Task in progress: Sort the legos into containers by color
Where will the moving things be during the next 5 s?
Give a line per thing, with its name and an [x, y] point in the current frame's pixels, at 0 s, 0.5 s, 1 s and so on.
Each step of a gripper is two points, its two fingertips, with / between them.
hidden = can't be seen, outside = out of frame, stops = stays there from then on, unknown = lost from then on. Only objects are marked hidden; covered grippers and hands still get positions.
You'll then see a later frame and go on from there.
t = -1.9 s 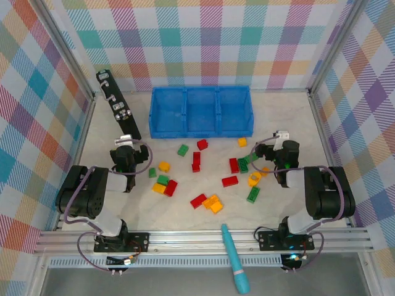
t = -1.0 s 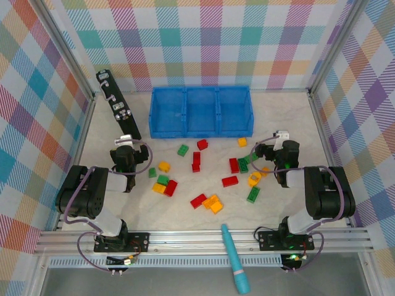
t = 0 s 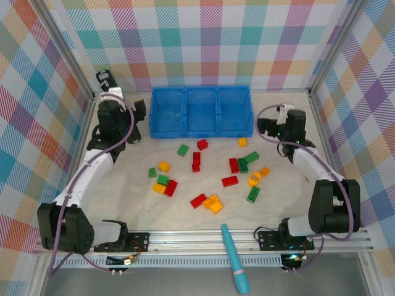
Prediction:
small yellow lego brick: [242, 142] [242, 142] [242, 142] hidden hidden hidden hidden hidden hidden hidden [241, 118]
robot's left gripper: [114, 105]/[138, 102] [124, 89]/[148, 89] [126, 93]/[150, 93] [125, 94]/[149, 94] [123, 95]/[147, 95] [122, 95]/[147, 95] [122, 96]/[147, 96] [120, 96]/[145, 97] [116, 99]/[142, 100] stops
robot's right gripper: [260, 121]/[281, 122] [238, 138]/[258, 139] [237, 142]/[253, 141] [237, 142]/[248, 141] [238, 146]/[247, 145] [238, 146]/[244, 146] [237, 134]/[243, 133] [231, 116]/[236, 115] [230, 119]/[237, 118] [230, 118]/[244, 115] [247, 136]/[262, 137]

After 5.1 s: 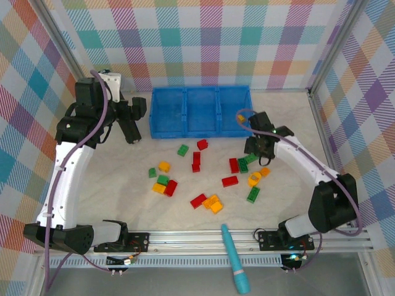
rounded yellow lego piece: [254, 179] [254, 179] [254, 180] [258, 177] [262, 173] hidden hidden hidden [233, 122] stops
robot's left gripper: [115, 100]/[142, 102] [115, 101]/[142, 103] [116, 101]/[142, 103] [114, 101]/[141, 104] [112, 100]/[139, 105] [112, 103]/[139, 105] [108, 98]/[135, 96] [108, 94]/[135, 92] [113, 94]/[139, 94] [125, 99]/[150, 100] [128, 100]/[152, 101]
robot's right gripper: [250, 149]/[264, 152] [250, 176]/[263, 183] [248, 179]/[260, 186] [252, 181]/[260, 185] [255, 152]/[264, 154] [238, 122]/[246, 121] [231, 116]/[238, 114] [228, 117]/[240, 115] [247, 142]/[262, 143] [257, 168]/[271, 175] [258, 168]/[269, 177]

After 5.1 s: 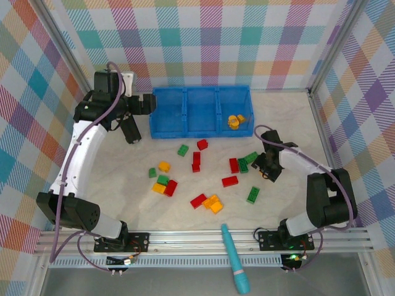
small orange-yellow lego brick: [265, 171] [266, 171] [267, 170] hidden hidden [241, 128] stops
long green lego brick: [253, 194] [253, 194] [253, 194] [253, 194] [253, 194] [253, 194] [253, 194] [253, 195] [252, 188] [251, 181] hidden
robot's left gripper: [129, 100]/[152, 101] [131, 100]/[154, 101] [130, 101]/[154, 102] [128, 101]/[152, 102] [129, 102]/[153, 103] [128, 102]/[152, 103] [130, 103]/[153, 105] [129, 105]/[153, 107] [129, 108]/[152, 110] [123, 106]/[148, 108] [123, 104]/[148, 106]
robot's right gripper: [257, 168]/[268, 176] [261, 172]/[268, 177] [261, 143]/[267, 146] [241, 109]/[247, 110] [232, 113]/[239, 112] [236, 122]/[246, 121] [257, 179]/[268, 185] [248, 186]/[259, 195] [248, 193]/[256, 198] [235, 132]/[241, 133] [218, 93]/[224, 91]

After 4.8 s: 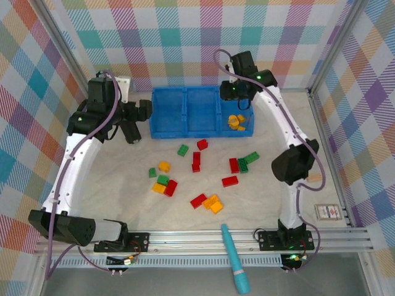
robot's right gripper: [224, 94]/[230, 94] [207, 94]/[213, 91] [196, 116]/[200, 111] [196, 123]/[201, 117] [195, 119]/[202, 111] [221, 109]/[232, 104] [252, 148]/[263, 154] [252, 150]/[260, 160] [248, 153]/[255, 162] [250, 157]/[255, 161] [247, 113]/[254, 113]

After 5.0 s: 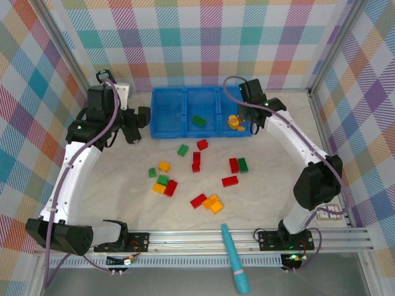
robot's right gripper: [247, 112]/[253, 112] [213, 99]/[218, 95] [199, 109]/[204, 105] [198, 119]/[204, 114] [200, 112]/[208, 106] [234, 146]/[245, 140] [241, 173]/[256, 168] [239, 177]/[254, 173] [237, 172]/[251, 168] [241, 171]/[252, 168] [243, 170]/[249, 168]

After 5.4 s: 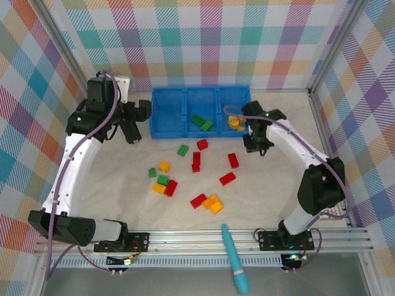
robot's left gripper: [122, 103]/[147, 106] [120, 103]/[145, 106] [114, 104]/[140, 106] [115, 104]/[141, 106] [131, 115]/[156, 119] [158, 145]/[180, 148] [177, 161]/[196, 162] [186, 167]/[200, 167] [192, 169]/[200, 169] [189, 156]/[195, 156] [164, 110]/[171, 109]
robot's right gripper: [252, 149]/[258, 148] [229, 91]/[235, 90] [202, 100]/[207, 98] [198, 120]/[202, 117] [200, 127]/[205, 123] [198, 113]/[206, 107] [210, 98]/[222, 91] [234, 109]/[247, 103] [247, 106]/[261, 101] [251, 109]/[265, 105] [251, 117]/[269, 114]

